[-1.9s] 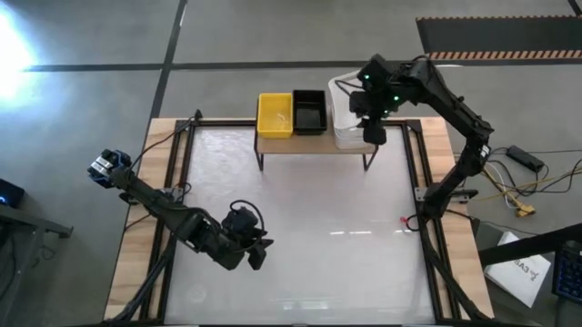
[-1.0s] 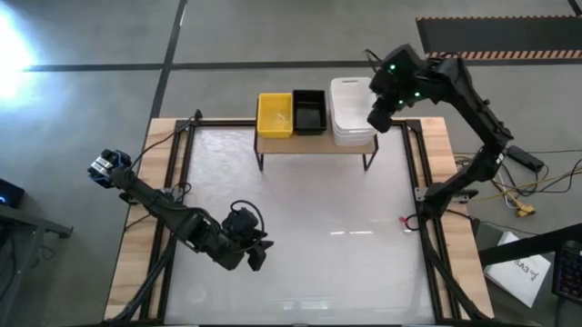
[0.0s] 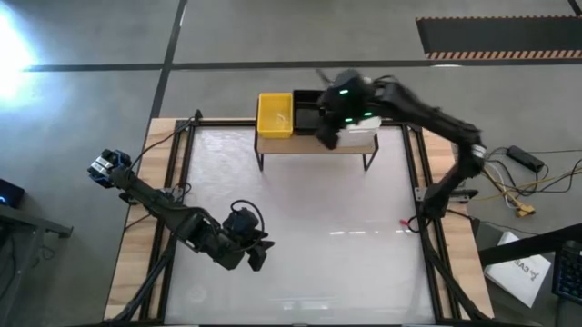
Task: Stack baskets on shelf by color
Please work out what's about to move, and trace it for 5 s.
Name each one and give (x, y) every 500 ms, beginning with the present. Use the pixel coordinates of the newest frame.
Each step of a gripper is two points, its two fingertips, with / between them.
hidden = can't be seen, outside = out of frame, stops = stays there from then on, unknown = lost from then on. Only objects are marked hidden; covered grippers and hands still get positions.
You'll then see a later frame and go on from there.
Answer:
robot's left gripper: (268, 236)/(274, 243) (271, 237)/(276, 244) (271, 237)/(276, 244) (272, 238)/(277, 245) (278, 226)/(283, 234) (289, 208)/(293, 217) (289, 203)/(294, 212) (292, 203)/(297, 211) (292, 203)/(297, 211) (293, 204)/(297, 212) (298, 197)/(302, 208)
robot's right gripper: (318, 122)/(318, 122) (300, 123)/(300, 123) (303, 119)/(303, 119) (307, 119)/(307, 119) (343, 133)/(343, 133) (394, 184)/(394, 184) (398, 184)/(398, 184) (382, 185)/(382, 185) (372, 186)/(372, 186) (368, 182)/(368, 182) (368, 183)/(368, 183)

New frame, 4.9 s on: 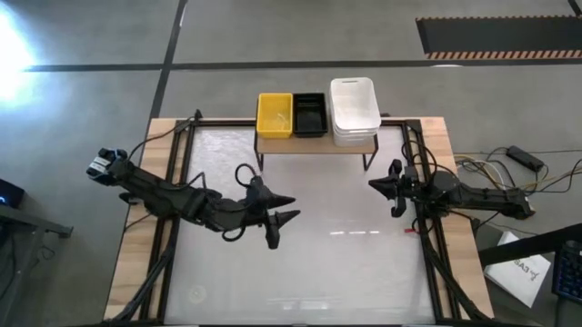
robot's left gripper: (295, 201)/(299, 210) (302, 189)/(306, 201) (263, 175)/(266, 186) (220, 165)/(220, 175) (227, 170)/(228, 179) (232, 183)/(232, 192) (234, 189)/(234, 195) stops

